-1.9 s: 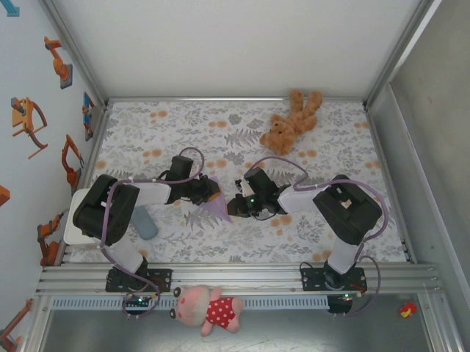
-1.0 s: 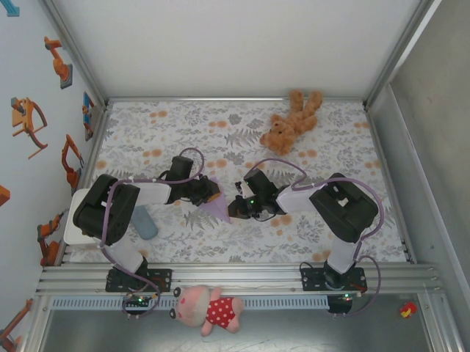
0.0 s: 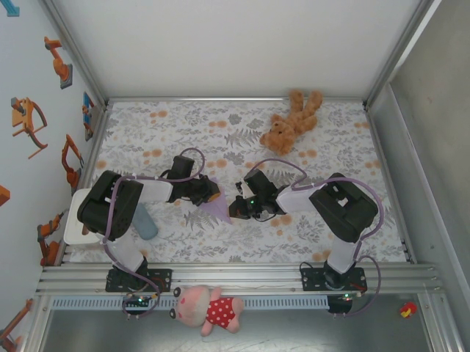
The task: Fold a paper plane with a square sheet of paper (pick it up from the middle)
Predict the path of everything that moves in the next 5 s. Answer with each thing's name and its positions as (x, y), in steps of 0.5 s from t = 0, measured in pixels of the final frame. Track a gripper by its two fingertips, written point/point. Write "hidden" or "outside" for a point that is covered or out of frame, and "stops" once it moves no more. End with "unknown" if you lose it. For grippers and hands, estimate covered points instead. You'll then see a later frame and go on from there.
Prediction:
robot's left gripper: (219, 194)/(220, 193) (218, 195)/(218, 194) (217, 195)/(217, 194) (217, 195)/(217, 194) (215, 195)/(216, 194) (213, 192)/(214, 191) (214, 197)/(215, 197) (209, 198)/(210, 197) (204, 194)/(205, 193) (213, 195)/(215, 194) (199, 188)/(200, 187)
robot's right gripper: (229, 215)/(229, 215) (228, 215)/(229, 215) (229, 210)/(230, 210) (219, 204)/(220, 204) (219, 211)/(220, 211) stops

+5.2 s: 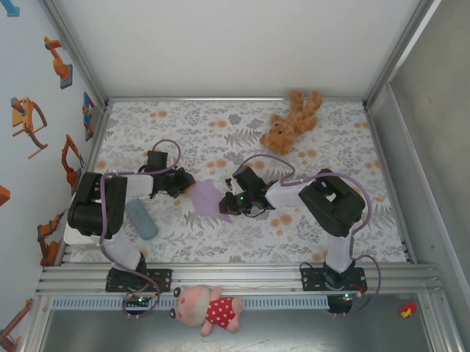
purple folded paper: (208, 199) (208, 198) (208, 199) (208, 198) (208, 197) (208, 197) (208, 197) (208, 198) (206, 197) (204, 195) (202, 173)
robot's left gripper: (194, 184)/(195, 183) (197, 179)/(198, 178) (210, 196)/(210, 195) (209, 195)/(210, 194) (209, 194)/(210, 194) (209, 194)/(210, 194) (209, 195)/(210, 194) (209, 194)/(210, 193) (196, 180)/(205, 174) (180, 193)/(191, 182) (184, 183)/(195, 170)
robot's right gripper: (220, 212)/(220, 212) (219, 211)/(220, 211) (217, 209)/(218, 209) (222, 213)/(223, 213) (219, 212)/(220, 212) (219, 214)/(220, 214) (223, 217)/(223, 217) (233, 222)/(233, 222) (224, 200)/(230, 200) (211, 193)/(213, 193) (210, 164)/(210, 164)

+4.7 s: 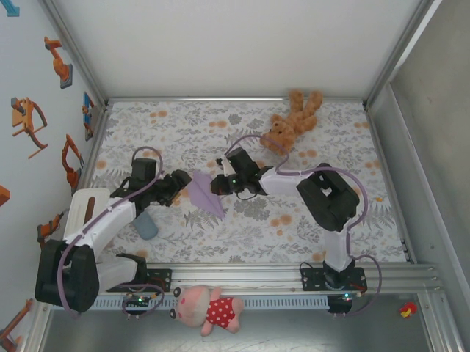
purple folded paper: (203, 192) (201, 160) (201, 157) (200, 154) (199, 155) (198, 162) (196, 170) (198, 178) (208, 188) (213, 187) (214, 186)
robot's left gripper: (180, 192)/(190, 181) (189, 176)/(197, 165) (197, 166)/(201, 160) (201, 159)/(202, 156) (201, 160)/(202, 159) (200, 160)/(201, 160) (193, 174)/(195, 174) (201, 184)/(204, 185) (210, 187)/(217, 190) (225, 192)/(239, 194) (200, 190)/(214, 188)
robot's right gripper: (211, 189)/(211, 189) (207, 157)/(207, 157) (205, 155)/(205, 155) (204, 153)/(204, 153) (207, 152)/(209, 154) (236, 149)/(241, 151) (270, 157)/(277, 159) (279, 162)/(285, 165) (282, 164)/(288, 167) (281, 165)/(292, 170) (270, 163)/(291, 172)

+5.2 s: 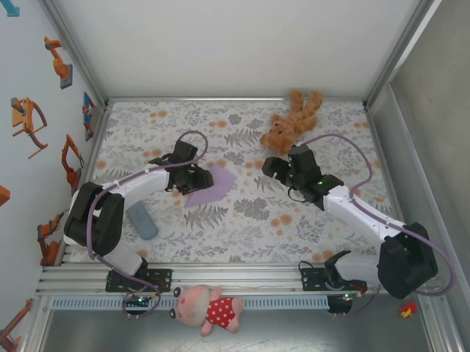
purple folded paper: (214, 186) (214, 184) (213, 184) (212, 184) (212, 183) (218, 182) (224, 180) (229, 179) stops
robot's left gripper: (197, 187)/(210, 184) (199, 186)/(207, 184) (199, 190)/(203, 188) (199, 190)/(201, 189) (200, 190)/(201, 189) (200, 190)/(201, 189) (190, 181)/(199, 177) (201, 192)/(217, 193) (213, 190)/(227, 198) (218, 191)/(227, 198) (220, 190)/(229, 198)
robot's right gripper: (267, 165)/(286, 174) (259, 172)/(274, 179) (234, 184)/(244, 189) (223, 189)/(228, 193) (217, 188)/(222, 192) (210, 183)/(214, 186) (219, 187)/(219, 187) (236, 186)/(236, 186) (231, 188)/(231, 188) stops

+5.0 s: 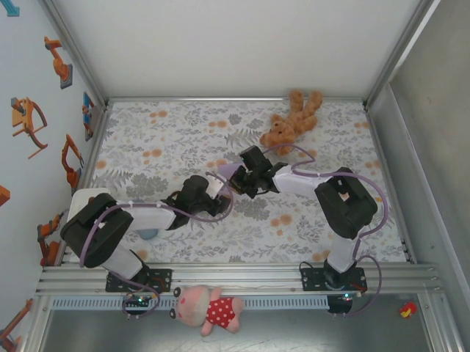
robot's left gripper: (220, 190)/(229, 198) (220, 192)/(229, 201) (219, 193)/(226, 199) (221, 194)/(226, 198) (216, 196)/(220, 198) (219, 196)/(221, 197) (220, 196)/(222, 196) (222, 196)/(224, 197) (223, 195)/(223, 196) (223, 192)/(226, 193) (225, 190)/(229, 192)
robot's right gripper: (230, 187)/(230, 187) (230, 188)/(230, 188) (228, 186)/(231, 190) (237, 179)/(242, 185) (249, 173)/(257, 178) (239, 183)/(249, 186) (233, 178)/(244, 180) (235, 179)/(244, 182) (239, 179)/(249, 184) (239, 183)/(248, 188) (239, 183)/(246, 188)

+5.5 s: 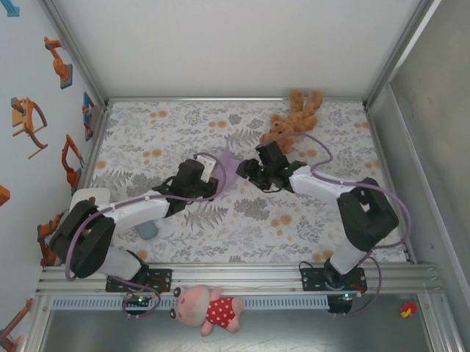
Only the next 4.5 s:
purple folded paper: (224, 173) (222, 179) (231, 188) (229, 195) (240, 192) (240, 191) (239, 192) stops
robot's left gripper: (216, 181)/(217, 181) (211, 182)/(212, 182) (223, 194)/(223, 195) (230, 200)/(230, 200) (238, 205)/(238, 205) (239, 202)/(239, 202) (239, 202)/(240, 202) (240, 203)/(240, 203) (240, 203)/(241, 203) (235, 203)/(240, 203)
robot's right gripper: (239, 172)/(249, 179) (255, 173)/(265, 180) (262, 176)/(272, 184) (262, 176)/(272, 184) (263, 178)/(273, 186) (261, 180)/(272, 186) (248, 186)/(260, 191) stops

